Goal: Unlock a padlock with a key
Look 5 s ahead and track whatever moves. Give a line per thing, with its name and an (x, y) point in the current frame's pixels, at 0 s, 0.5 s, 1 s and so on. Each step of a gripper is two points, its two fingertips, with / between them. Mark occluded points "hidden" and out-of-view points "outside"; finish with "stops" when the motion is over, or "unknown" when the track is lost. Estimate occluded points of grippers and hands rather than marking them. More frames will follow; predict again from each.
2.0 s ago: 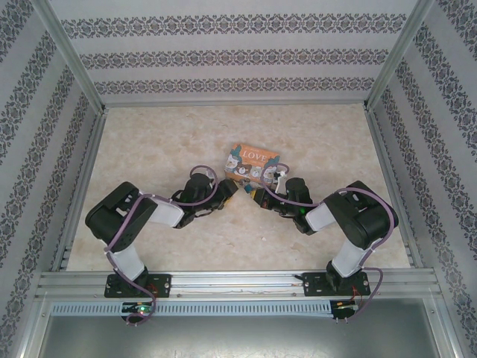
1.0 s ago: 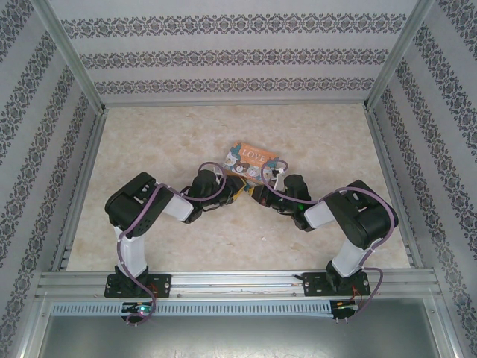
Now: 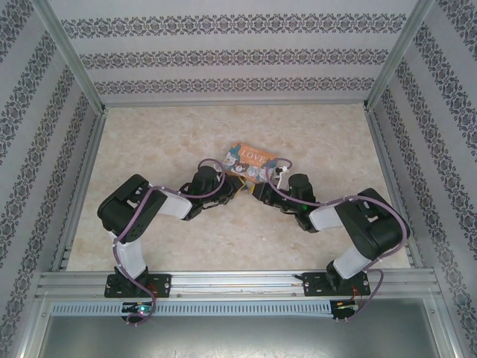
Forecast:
orange LOVE tin box: (250, 163) (248, 167) (246, 170) (246, 172) (245, 172) stops
small teal padlock: (244, 186) (242, 189) (239, 191) (239, 193) (238, 193) (237, 193) hidden hidden hidden (235, 195) (234, 197)
small silver key: (250, 189) (248, 192) (246, 194) (246, 196) hidden hidden hidden hidden hidden (240, 199) (240, 201)
robot's left gripper: (244, 184)/(245, 182) (242, 180)/(242, 179) (239, 188)/(240, 187) (240, 191)/(240, 190) (239, 191)/(239, 190) (239, 191)/(239, 190) (238, 192)/(239, 190) (238, 191)/(238, 190) (237, 191)/(237, 190) (236, 194)/(236, 193) (234, 200)/(237, 193)
robot's right gripper: (250, 187)/(253, 188) (259, 183)/(269, 178) (257, 196)/(266, 183) (250, 202)/(254, 188) (241, 205)/(242, 197) (241, 201)/(242, 194) (239, 197)/(239, 194) (239, 195)/(239, 195) (237, 195)/(237, 194) (237, 198)/(237, 198) (238, 201)/(238, 201)

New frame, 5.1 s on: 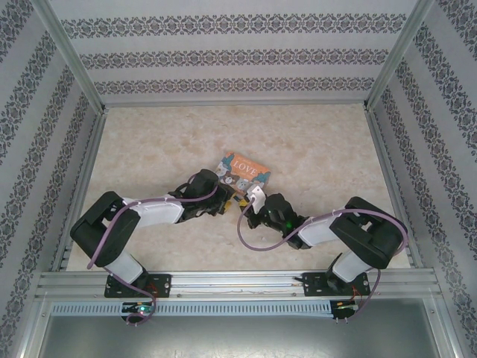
orange LOVE tin box: (241, 175) (247, 177) (250, 177) (250, 175) (251, 173) (251, 173) (251, 173) (251, 173) (251, 173) (250, 172) (245, 171)
small teal padlock: (233, 198) (250, 200) (254, 198) (252, 199) stops
small silver key: (240, 201) (255, 205) (259, 205) (254, 207) (250, 207) (247, 207) (247, 207) (247, 207) (247, 206) (247, 205) (247, 202)
robot's left gripper: (232, 201)/(236, 193) (214, 175)/(225, 166) (195, 167)/(211, 160) (191, 163)/(207, 157) (188, 162)/(206, 156) (188, 161)/(208, 156) (197, 152)/(222, 152) (205, 149)/(225, 147) (222, 154)/(239, 152) (226, 164)/(238, 161) (221, 172)/(231, 169)
robot's right gripper: (240, 202)/(240, 202) (252, 205)/(253, 205) (258, 204)/(258, 204) (253, 206)/(253, 206) (254, 205)/(254, 205) (258, 202)/(262, 202) (263, 194)/(278, 194) (259, 197)/(275, 199) (254, 190)/(269, 193) (252, 186)/(268, 189) (251, 176)/(266, 179)

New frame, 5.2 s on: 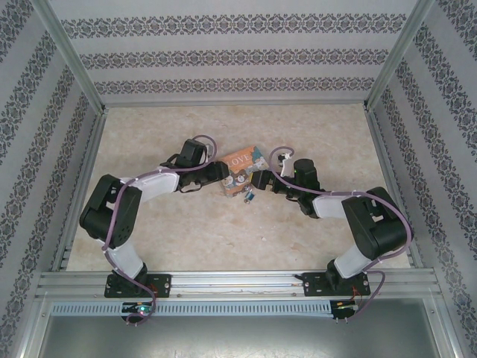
robot's left gripper: (219, 175)/(229, 172) (215, 168)/(225, 165) (228, 159)/(234, 157) (242, 168)/(248, 165) (242, 169)/(247, 167) (242, 169)/(247, 167) (242, 169)/(247, 167) (242, 169)/(247, 167) (241, 172)/(246, 170) (244, 176)/(248, 173) (244, 176)/(249, 173)
robot's right gripper: (250, 175)/(264, 176) (261, 177)/(275, 179) (258, 185)/(266, 186) (250, 184)/(257, 185) (246, 186)/(252, 187) (244, 186)/(248, 187) (246, 187)/(248, 188) (246, 189)/(246, 189) (248, 188)/(249, 188) (251, 185)/(251, 185) (254, 179)/(254, 179)

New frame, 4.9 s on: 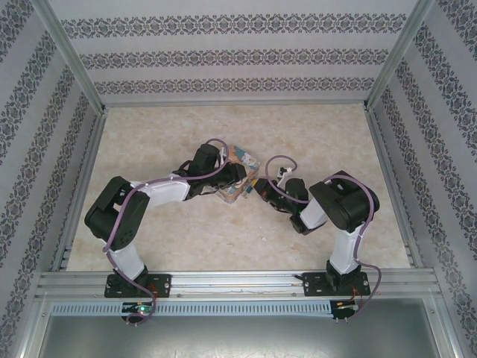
orange LOVE tin box: (234, 174) (233, 171) (227, 163) (224, 152) stops
small teal padlock: (250, 189) (255, 182) (264, 177) (268, 194) (271, 215) (270, 225) stops
small silver key: (245, 195) (251, 188) (261, 183) (267, 203) (271, 224) (271, 233) stops
robot's left gripper: (244, 176)/(249, 173) (239, 176)/(244, 173) (230, 164)/(234, 161) (227, 153)/(233, 150) (210, 143)/(219, 140) (169, 149)/(185, 148) (159, 150)/(178, 149) stops
robot's right gripper: (253, 180)/(253, 180) (260, 174)/(260, 174) (268, 168)/(268, 168) (270, 184)/(270, 184) (270, 206)/(270, 206) (268, 216)/(268, 216) (267, 221)/(267, 221) (265, 220)/(265, 220) (263, 219)/(264, 219) (262, 219)/(265, 219) (264, 209)/(270, 209)

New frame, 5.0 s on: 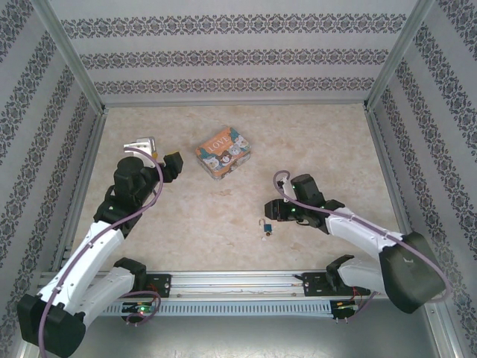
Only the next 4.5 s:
robot's left gripper: (158, 152)/(177, 151) (145, 154)/(170, 151) (134, 160)/(163, 155) (124, 174)/(152, 166) (120, 181)/(148, 173) (123, 187)/(150, 180) (132, 175)/(158, 170) (140, 167)/(166, 166) (143, 163)/(167, 163) (143, 163)/(168, 163)
robot's right gripper: (264, 209)/(270, 209) (277, 190)/(290, 189) (302, 171)/(325, 174) (311, 178)/(337, 180) (310, 167)/(335, 167) (309, 158)/(334, 159) stops

